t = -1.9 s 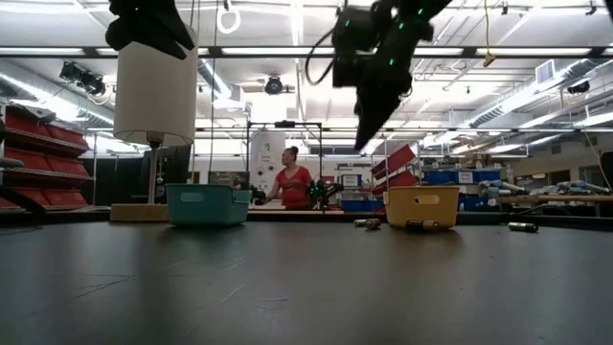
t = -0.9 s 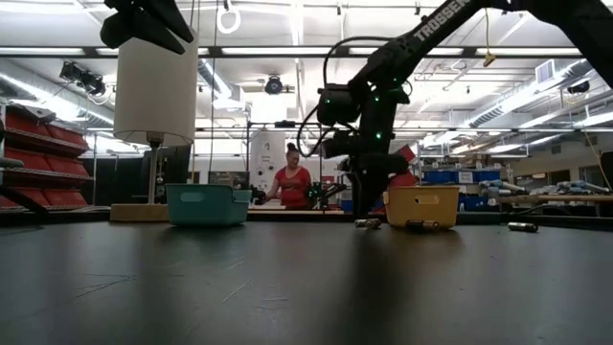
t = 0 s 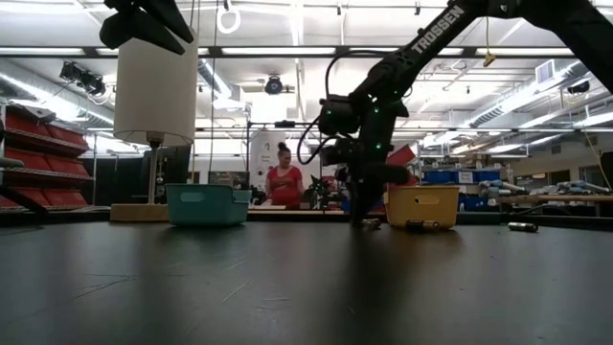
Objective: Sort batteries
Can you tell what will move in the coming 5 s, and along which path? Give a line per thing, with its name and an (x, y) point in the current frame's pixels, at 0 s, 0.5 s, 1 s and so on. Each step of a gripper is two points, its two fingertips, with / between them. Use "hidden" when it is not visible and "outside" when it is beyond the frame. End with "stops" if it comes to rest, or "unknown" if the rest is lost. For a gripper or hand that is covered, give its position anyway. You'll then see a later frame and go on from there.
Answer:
slim silver and black battery: (362, 223) (337, 215) (267, 140) (221, 94) hidden hidden hidden hidden hidden hidden hidden
right gripper: (352, 224)/(356, 227) (329, 215)/(333, 218) (258, 135)/(261, 137) (220, 91)/(223, 98) (280, 130)/(285, 138) (346, 176)/(350, 179) (339, 185)/(345, 189) (332, 195)/(339, 198) (334, 204)/(344, 208) (351, 212)/(363, 217) (368, 220)/(383, 226)

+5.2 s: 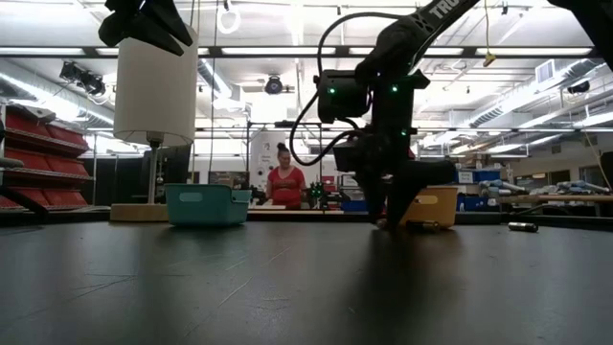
black and copper battery: (386, 224) (370, 216) (347, 205) hidden hidden hidden hidden hidden hidden hidden hidden
slim silver and black battery: (523, 227) (523, 227) (523, 227) (523, 227) (523, 227) (523, 227) (523, 227) (523, 227) (519, 227) (482, 213) (374, 148)
right gripper: (374, 223)/(391, 230) (357, 216)/(368, 220) (333, 205)/(340, 208) (371, 182)/(377, 184) (409, 159)/(414, 161) (449, 157)/(456, 159) (491, 187)/(505, 188) (514, 216)/(531, 219) (519, 228)/(528, 231) (484, 216)/(490, 219) (371, 148)/(379, 154)

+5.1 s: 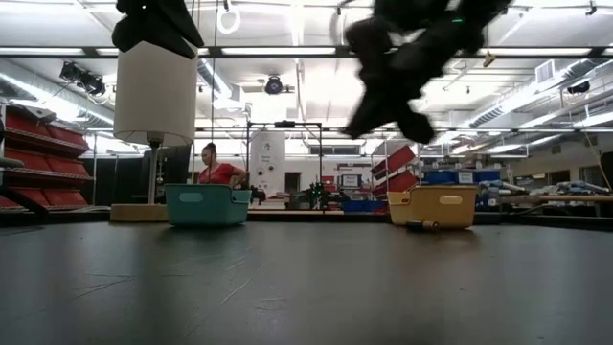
black and copper battery: (422, 225) (422, 225) (422, 225) (422, 225) (420, 225) (415, 226) (411, 226) (378, 226) (337, 225) (309, 224) (313, 224)
left gripper: (193, 58)/(203, 45) (201, 54)/(211, 42) (203, 53)/(212, 40) (203, 52)/(212, 40) (205, 50)/(213, 38) (207, 49)/(215, 36) (208, 47)/(216, 34) (210, 45)/(218, 31) stops
right gripper: (345, 132)/(353, 138) (258, 149)/(267, 157) (265, 151)/(273, 159) (348, 171)/(361, 170) (392, 195)/(410, 191) (402, 209)/(424, 207) (413, 223)/(438, 223) (367, 207)/(388, 210) (319, 201)/(334, 205) (298, 213)/(306, 218) (283, 200)/(287, 205)

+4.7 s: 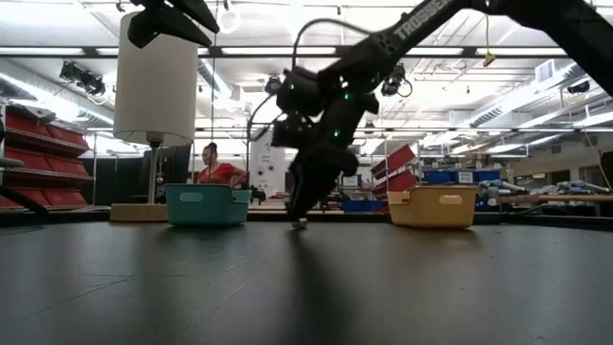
black and copper battery: (300, 224) (321, 223) (325, 223) (326, 224) (342, 218) (380, 203) (417, 187) hidden hidden hidden hidden
left gripper: (211, 44)/(218, 30) (211, 44)/(219, 29) (211, 44)/(219, 29) (211, 44)/(218, 29) (210, 44)/(218, 29) (210, 45)/(218, 31) (209, 46)/(218, 32) (189, 57)/(196, 46) (178, 89)/(181, 82) (169, 112)/(172, 107) (167, 122)/(169, 117)
right gripper: (290, 217)/(294, 223) (278, 189)/(282, 192) (303, 194)/(306, 197) (324, 213)/(328, 216) (349, 219)/(353, 221) (385, 203)/(389, 205) (421, 186)/(425, 188) (423, 163)/(428, 167) (440, 98)/(445, 110) (478, 74)/(481, 82) (492, 55)/(494, 60)

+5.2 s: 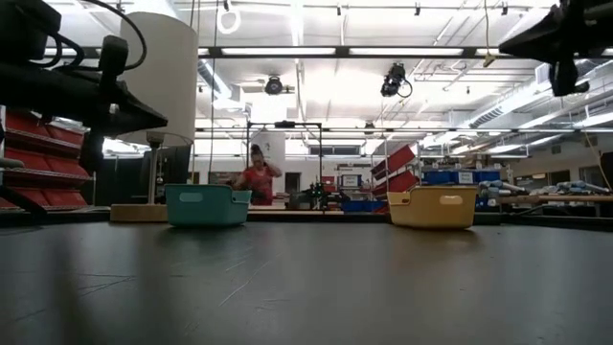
right gripper: (497, 47)/(499, 51) (474, 97)/(475, 102) (472, 108)/(474, 113) (470, 119)/(473, 125) stops

